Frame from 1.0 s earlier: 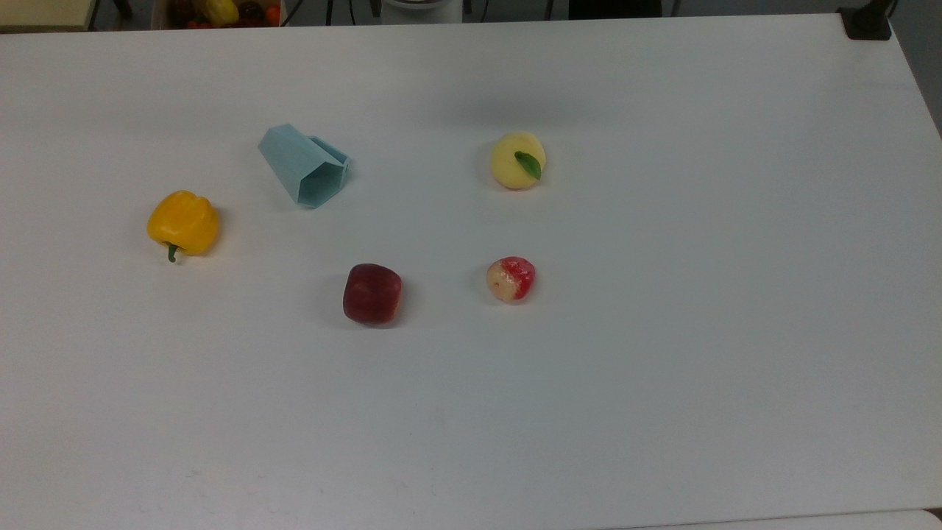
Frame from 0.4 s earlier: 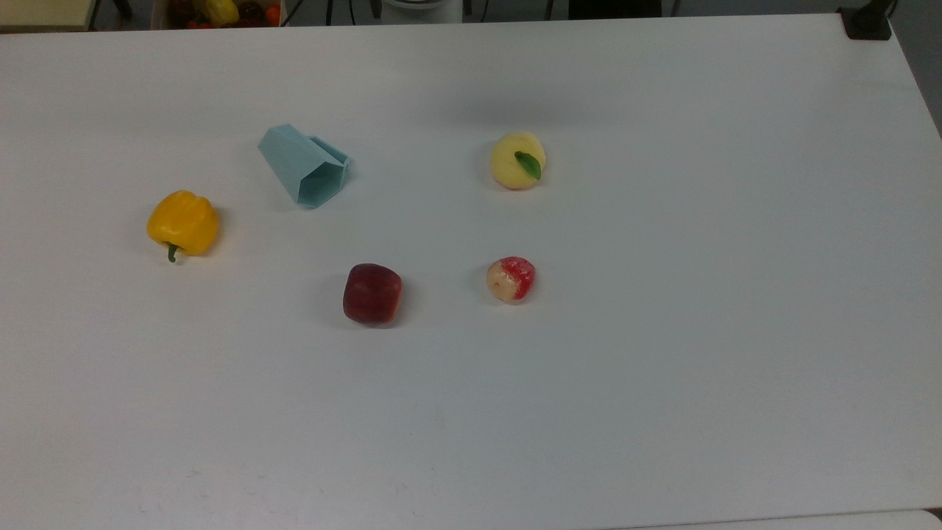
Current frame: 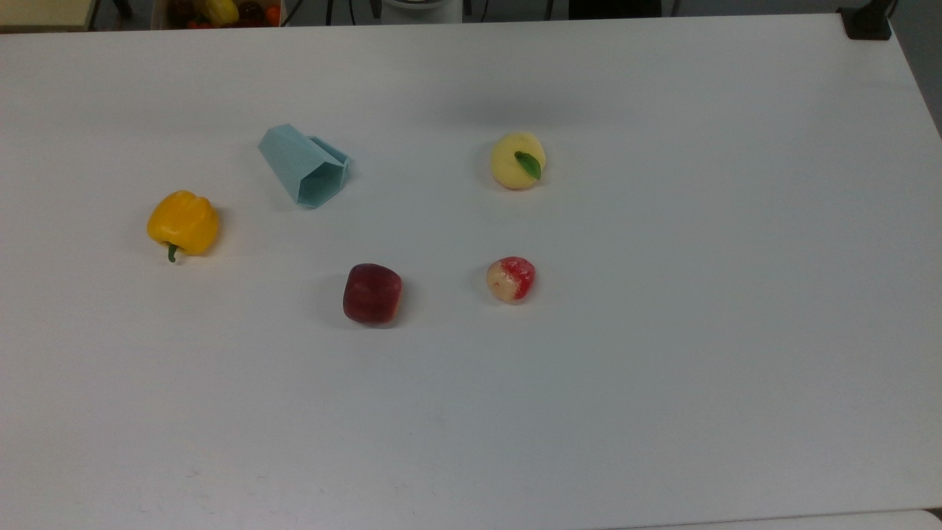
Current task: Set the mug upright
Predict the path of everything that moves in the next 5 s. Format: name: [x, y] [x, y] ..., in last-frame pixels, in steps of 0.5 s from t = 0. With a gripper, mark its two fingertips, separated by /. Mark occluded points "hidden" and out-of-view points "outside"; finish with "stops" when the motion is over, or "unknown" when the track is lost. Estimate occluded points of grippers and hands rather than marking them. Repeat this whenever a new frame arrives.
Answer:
gripper: [382, 14]/[465, 12] [382, 15]/[465, 13] [382, 39]/[462, 39] [381, 38]/[462, 39] [362, 18]/[431, 52] [325, 38]/[375, 92] [288, 86]/[321, 147] [298, 136]/[325, 196] [303, 134]/[331, 191] [290, 132]/[316, 173] [290, 139]/[296, 146]

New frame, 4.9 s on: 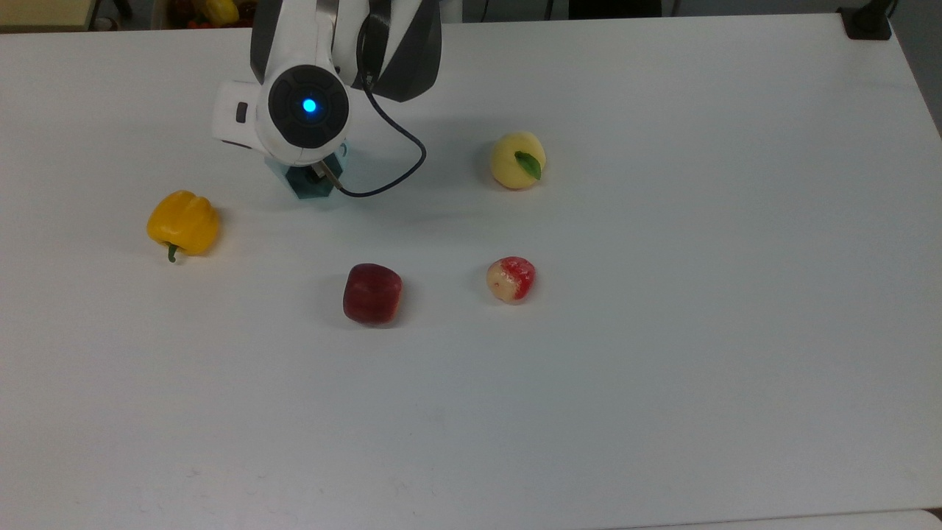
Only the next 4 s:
light blue hexagonal mug: [302, 160] [330, 126] [359, 129] [379, 143] [381, 174] [384, 188] stops
gripper: [289, 138]/[297, 151] [305, 123]/[310, 126] [361, 117]/[367, 117] [353, 162]/[359, 161] [357, 190]/[362, 189] [350, 204]/[378, 196] [350, 154]/[424, 148] outside outside

